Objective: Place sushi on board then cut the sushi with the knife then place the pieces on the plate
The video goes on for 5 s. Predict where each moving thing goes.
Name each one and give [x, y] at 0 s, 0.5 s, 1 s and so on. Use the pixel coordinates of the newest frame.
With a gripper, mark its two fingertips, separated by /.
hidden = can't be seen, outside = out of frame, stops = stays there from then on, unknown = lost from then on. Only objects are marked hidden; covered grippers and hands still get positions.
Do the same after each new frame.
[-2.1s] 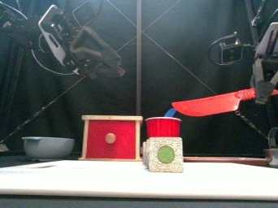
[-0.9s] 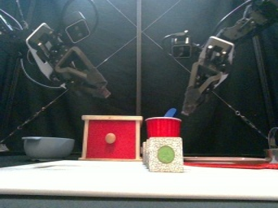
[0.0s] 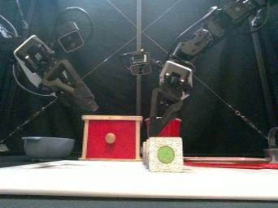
sushi piece with red centre: [153, 153] [153, 153] [156, 148] [172, 135] [200, 123] [201, 141] [202, 155] stops
robot's right gripper: [147, 126]/[147, 132] [147, 133]/[147, 138] [145, 138]/[146, 141] [163, 105]/[162, 111] [192, 117]/[192, 121] [193, 137]/[195, 138] [191, 134]/[194, 137] [173, 107]/[171, 117] [157, 116]/[156, 126] [154, 124]/[154, 133] [150, 137]/[149, 142]

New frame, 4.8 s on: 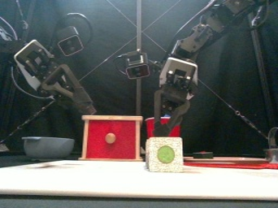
sushi piece with green centre: [158, 154] hidden [194, 127] [210, 142] [219, 154] stops
sushi piece with red centre: [161, 154] [161, 154] [161, 154] [161, 154] [161, 154] [161, 154] [161, 154] [161, 154] [162, 154] [166, 151] [180, 137]
robot's right gripper: [152, 133]/[151, 140] [154, 139]/[154, 142] [186, 120]/[186, 125] [201, 139]/[204, 141] [202, 143]/[205, 145] [187, 109]/[186, 121] [166, 104]/[163, 120] [158, 115]/[156, 129] [155, 125]/[153, 136] [157, 142]/[155, 148] [168, 121]/[167, 128]

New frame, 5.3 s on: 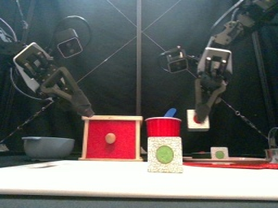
sushi piece with red centre: [198, 120] [238, 135] [239, 146] [244, 154] stops
sushi piece with green centre: [165, 155] [165, 155] [165, 155] [165, 155] [165, 155] [165, 155] [165, 154] [170, 143] [190, 122] [211, 114] hidden
robot's right gripper: [193, 117]/[193, 124] [233, 136]/[234, 140] [231, 139]/[235, 143] [221, 127]/[225, 135] [198, 87]/[195, 108] [173, 98]/[169, 121] [160, 126]/[158, 141] [156, 136]/[155, 145] [181, 105]/[181, 115] [208, 118]/[211, 123] [218, 136]/[224, 140]

